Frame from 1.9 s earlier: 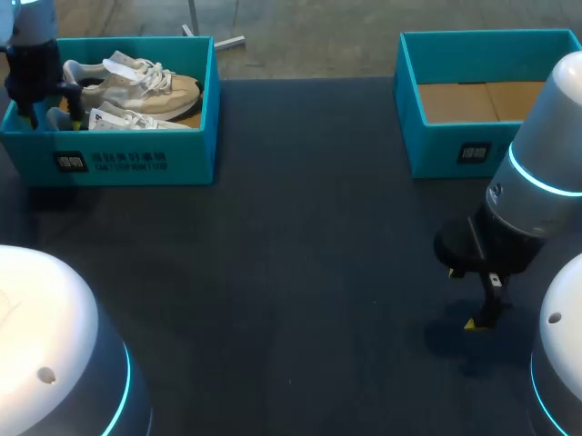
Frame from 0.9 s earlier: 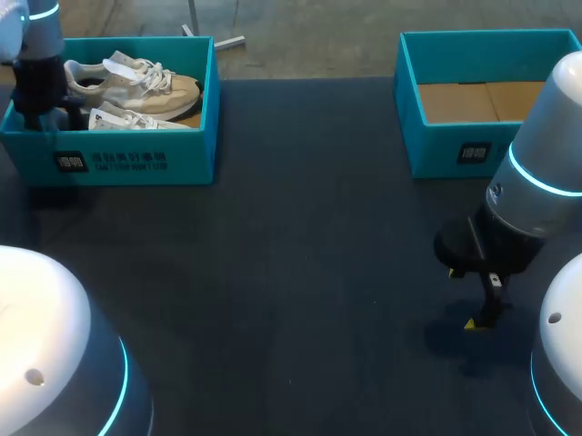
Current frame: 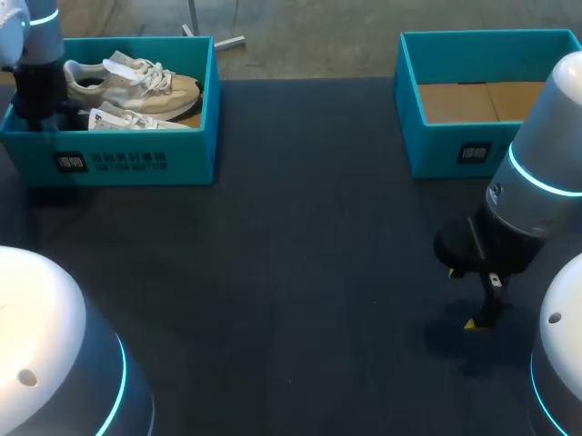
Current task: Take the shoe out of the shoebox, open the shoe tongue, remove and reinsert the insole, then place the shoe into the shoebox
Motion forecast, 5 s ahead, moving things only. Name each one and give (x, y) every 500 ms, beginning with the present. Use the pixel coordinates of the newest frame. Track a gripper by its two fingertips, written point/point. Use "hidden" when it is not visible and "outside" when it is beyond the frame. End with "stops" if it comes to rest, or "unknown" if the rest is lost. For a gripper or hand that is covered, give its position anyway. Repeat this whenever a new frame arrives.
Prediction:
white sneaker with black logo: (121, 138) (125, 137) (118, 121) (109, 98) (97, 72) (88, 65) (81, 70) (84, 75) (100, 99) (122, 132) (135, 153)
robot's left gripper: (74, 147)/(47, 145) (64, 144)/(55, 143) (53, 128)/(44, 127) (46, 111)/(37, 111) (27, 78)/(17, 78) (6, 64)/outside outside outside (9, 111)/outside (42, 156)/(30, 157) (47, 163)/(35, 163)

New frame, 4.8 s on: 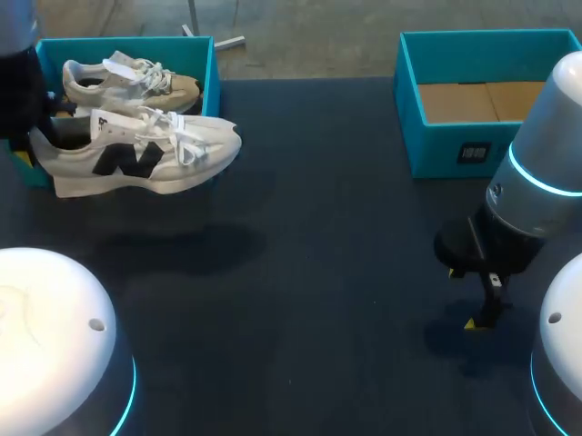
white sneaker with black logo: (135, 153) (135, 154) (157, 173) (190, 201) (207, 223) (221, 242) (228, 253) (251, 282) (273, 292) (287, 292) (292, 293)
robot's left gripper: (48, 162)/(36, 163) (47, 164)/(35, 164) (67, 180)/(55, 181) (99, 209)/(87, 210) (119, 231)/(107, 231) (131, 248)/(119, 248) (139, 261)/(127, 261) (162, 291)/(151, 291) (186, 291)/(176, 290) (203, 290)/(192, 290) (203, 290)/(192, 290)

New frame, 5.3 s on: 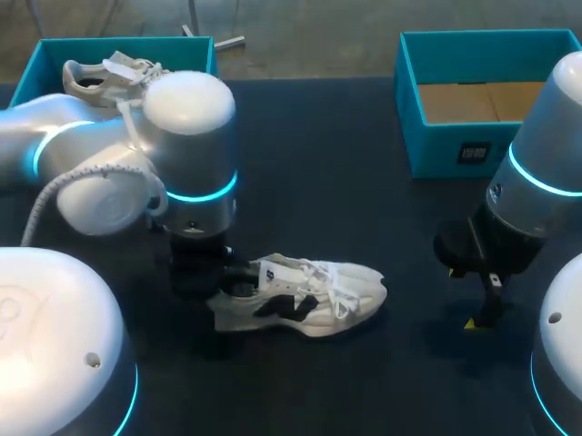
robot's left gripper: (210, 297)/(200, 297) (222, 297)/(212, 297) (222, 298)/(212, 297) (239, 296)/(201, 294) (243, 295)/(193, 293) (254, 290)/(203, 289) (239, 273)/(186, 276) (214, 254)/(161, 271) (198, 240)/(151, 271) (182, 245)/(141, 285) (180, 247)/(140, 288)

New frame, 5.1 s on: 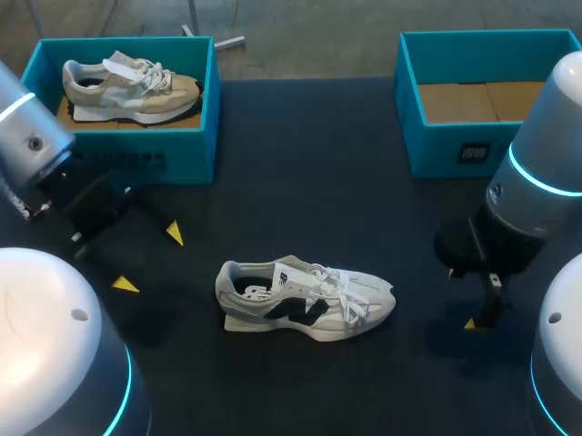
robot's left gripper: (177, 247)/(139, 288) (172, 243)/(142, 287) (164, 251)/(144, 296) (160, 260)/(146, 304) (163, 269)/(151, 314) (158, 276)/(148, 320) (160, 276)/(148, 319) (176, 281)/(165, 323) (189, 276)/(181, 317) (190, 277)/(182, 317) (205, 275)/(200, 314)

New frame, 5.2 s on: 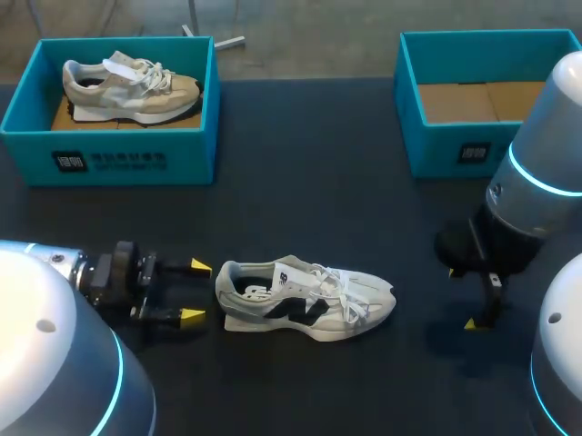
robot's left gripper: (211, 275)/(205, 312) (222, 278)/(214, 316) (235, 279)/(228, 318) (242, 280)/(237, 319) (248, 280)/(244, 319) (254, 281)/(252, 320) stops
robot's right gripper: (471, 326)/(457, 280) (471, 326)/(457, 280) (471, 326)/(457, 280) (471, 326)/(457, 280) (471, 326)/(457, 280) (471, 326)/(457, 280) (471, 326)/(457, 280) (471, 326)/(457, 280) (471, 326)/(457, 280) (471, 326)/(457, 280) (442, 311)/(444, 266)

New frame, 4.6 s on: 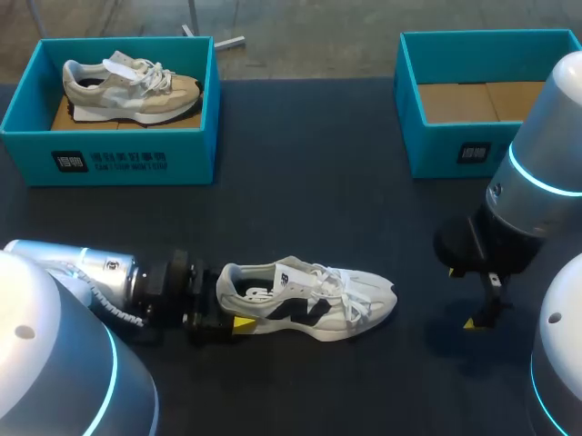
robot's right gripper: (470, 325)/(457, 279) (433, 309)/(441, 265) (392, 302)/(425, 271) (386, 300)/(427, 279) (389, 303)/(432, 285) (358, 297)/(409, 290) (346, 301)/(399, 292) (319, 289)/(372, 279) (274, 287)/(329, 281) (259, 286)/(312, 276) (266, 288)/(318, 278)

